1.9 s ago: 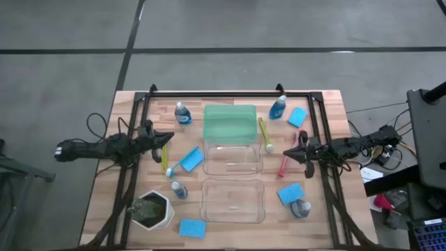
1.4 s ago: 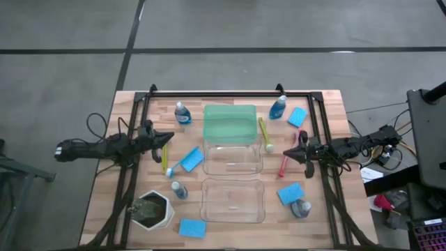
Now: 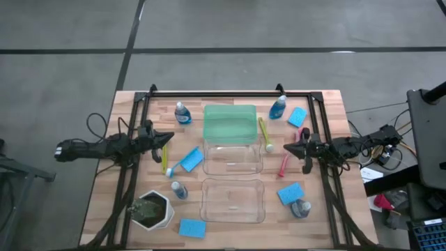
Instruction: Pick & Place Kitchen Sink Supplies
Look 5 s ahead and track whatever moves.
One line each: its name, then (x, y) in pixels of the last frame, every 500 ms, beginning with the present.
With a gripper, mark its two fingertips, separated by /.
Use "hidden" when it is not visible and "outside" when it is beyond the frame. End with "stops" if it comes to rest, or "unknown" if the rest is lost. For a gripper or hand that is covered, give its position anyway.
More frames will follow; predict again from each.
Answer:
robot's right gripper: (283, 146)/(283, 146) (290, 136)/(290, 136) (286, 125)/(286, 125) (285, 104)/(293, 103) (278, 96)/(288, 94) (272, 102)/(284, 99) (273, 101)/(284, 99) (276, 100)/(287, 96) (274, 104)/(285, 100) stops

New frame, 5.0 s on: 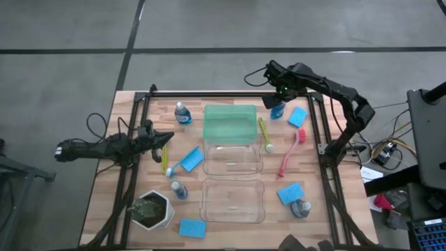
blue dish soap bottle: (278, 108) (270, 104) (261, 103) (251, 105) (245, 109) (244, 112) stops
robot's left gripper: (174, 135)/(174, 135) (174, 135)/(174, 135) (174, 135)/(175, 135) (174, 135)/(174, 135) (174, 135)/(174, 135) (174, 135)/(175, 135) (174, 135)/(175, 135) (174, 135)/(175, 135) (174, 135)/(174, 135) (159, 115)/(159, 115) (151, 108)/(151, 108)
robot's right gripper: (277, 103)/(282, 101) (272, 99)/(277, 98) (265, 95)/(270, 93) (254, 101)/(259, 99) (246, 103)/(250, 100) (242, 106)/(246, 103) (243, 108)/(247, 104) (243, 109)/(248, 105) (243, 107)/(250, 101) (237, 97)/(246, 91) (237, 95)/(245, 90)

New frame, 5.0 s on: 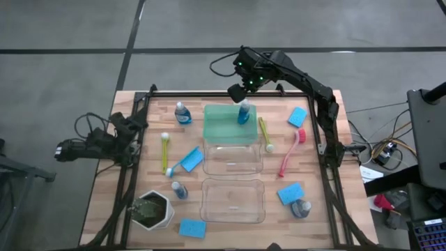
robot's left gripper: (151, 108)/(151, 108) (160, 108)/(158, 107) (167, 107)/(172, 107) (175, 104)/(183, 102) (174, 98)/(183, 99) (175, 101)/(184, 104) (175, 103)/(185, 106) (173, 105)/(183, 109) (176, 106)/(184, 108) (178, 105)/(183, 106) (179, 101)/(184, 103)
robot's right gripper: (237, 95)/(245, 90) (231, 96)/(239, 90) (222, 93)/(227, 85) (222, 96)/(227, 87) (219, 90)/(223, 79) (224, 91)/(228, 81) (233, 91)/(238, 80) stops

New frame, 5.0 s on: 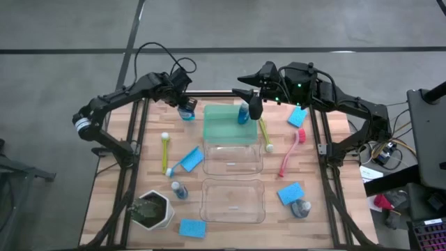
blue dish soap bottle: (185, 110) (194, 111) (203, 111) (212, 112) stops
robot's left gripper: (179, 101)/(184, 103) (188, 87)/(193, 89) (200, 94)/(205, 96) (205, 102)/(209, 104) (207, 103)/(212, 105) (209, 103)/(214, 106) (208, 102)/(216, 107) (210, 98)/(218, 102) (207, 89)/(215, 94) (206, 85)/(213, 91) (208, 90)/(215, 95)
robot's right gripper: (232, 90)/(237, 80) (232, 90)/(237, 79) (233, 89)/(238, 79) (233, 88)/(238, 79) (233, 89)/(238, 79) (232, 91)/(237, 80) (232, 90)/(237, 80) (233, 93)/(238, 82) (243, 119)/(247, 110) (266, 147)/(272, 140) (283, 170)/(290, 161)

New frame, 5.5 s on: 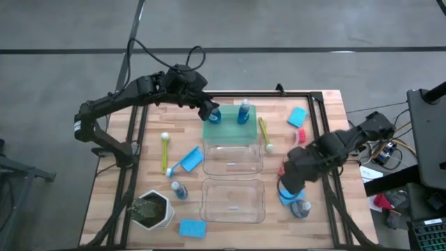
blue dish soap bottle: (300, 208) (300, 208) (300, 208) (300, 208) (300, 208) (299, 207) (294, 201) (290, 195) (279, 171) (268, 146) (258, 126)
robot's left gripper: (212, 98)/(218, 105) (213, 99)/(218, 107) (212, 101)/(217, 109) (211, 101)/(217, 109) (211, 101)/(217, 109) (212, 101)/(217, 109) (211, 102)/(217, 109) (211, 102)/(217, 109) (209, 103)/(215, 111) stops
robot's right gripper: (296, 188)/(307, 182) (300, 208)/(312, 202) (303, 211)/(317, 205) (300, 212)/(314, 206) (301, 211)/(312, 206) (303, 211)/(309, 208) (305, 210)/(311, 207) (299, 193)/(305, 192) (294, 173)/(300, 172) (283, 147)/(288, 146) (268, 123)/(273, 122)

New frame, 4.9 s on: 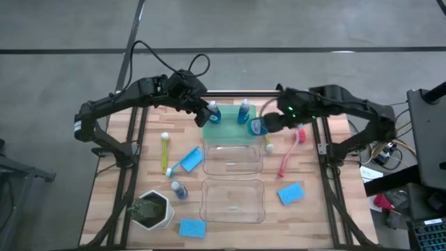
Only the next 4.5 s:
blue dish soap bottle: (259, 126) (253, 125) (247, 124) (242, 124) (245, 126) stops
robot's left gripper: (207, 105)/(213, 112) (206, 104)/(212, 112) (199, 101)/(204, 109) (197, 100)/(202, 108) (197, 100)/(202, 108) (197, 99)/(203, 107) (197, 99)/(203, 108) (196, 103)/(201, 112) (190, 130)/(191, 139) (178, 155)/(176, 166)
robot's right gripper: (270, 125)/(275, 124) (254, 113)/(259, 111) (247, 115)/(252, 112) (244, 120)/(248, 117) (246, 124)/(250, 120) (250, 126)/(253, 121) (248, 128)/(254, 121) (243, 120)/(251, 113) (237, 110)/(244, 103) (239, 109)/(245, 103)

